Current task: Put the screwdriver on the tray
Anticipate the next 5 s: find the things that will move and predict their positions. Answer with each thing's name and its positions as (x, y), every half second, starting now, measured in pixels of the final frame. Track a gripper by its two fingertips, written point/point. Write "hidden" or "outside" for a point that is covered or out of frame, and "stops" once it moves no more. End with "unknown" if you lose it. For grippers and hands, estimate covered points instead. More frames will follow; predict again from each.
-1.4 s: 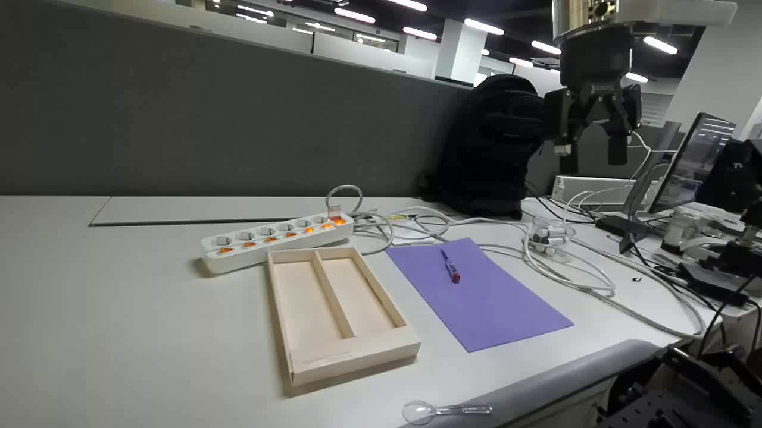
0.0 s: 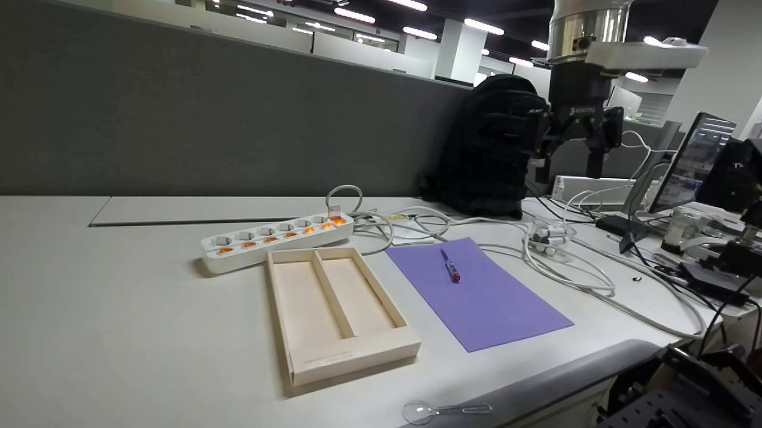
red-capped screwdriver: (451, 269) (451, 269) (451, 269) (451, 269) (451, 269) (451, 269) (451, 269) (451, 269) (449, 268) (435, 263) (408, 252)
gripper: (589, 176)/(543, 182) (539, 200)/(495, 198) (520, 215)/(476, 211) (520, 220)/(476, 216) (508, 237)/(467, 234) (489, 248)/(451, 245) (474, 259)/(438, 257) (465, 267)/(438, 266) (452, 269)/(443, 268) (439, 261)/(432, 261) (405, 243)/(398, 244)

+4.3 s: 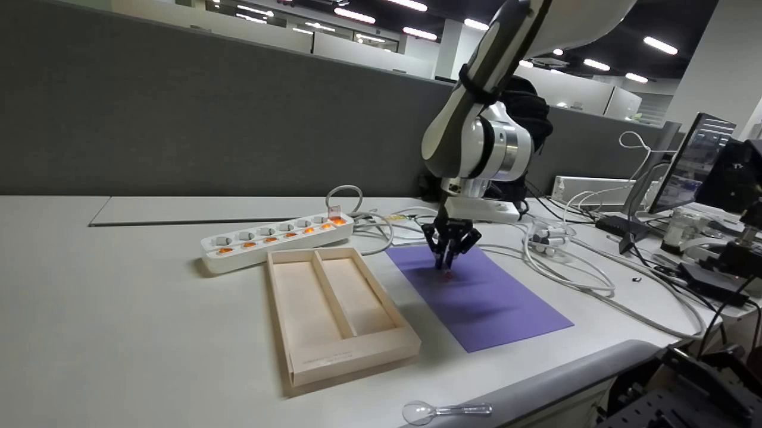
red-capped screwdriver: (444, 266) (417, 255) (392, 247) (379, 253) (369, 256) (359, 258) (353, 249) (349, 251) (354, 258) (359, 266) (362, 270)
gripper: (446, 267)/(439, 267) (415, 246)/(408, 246) (392, 247)/(385, 248) (377, 252)/(371, 254) (369, 255)/(362, 256) (358, 260)/(350, 260) (357, 244)/(349, 243) (348, 254)/(340, 254) (346, 268)/(338, 268) (356, 270)/(336, 271) (377, 262)/(339, 263)

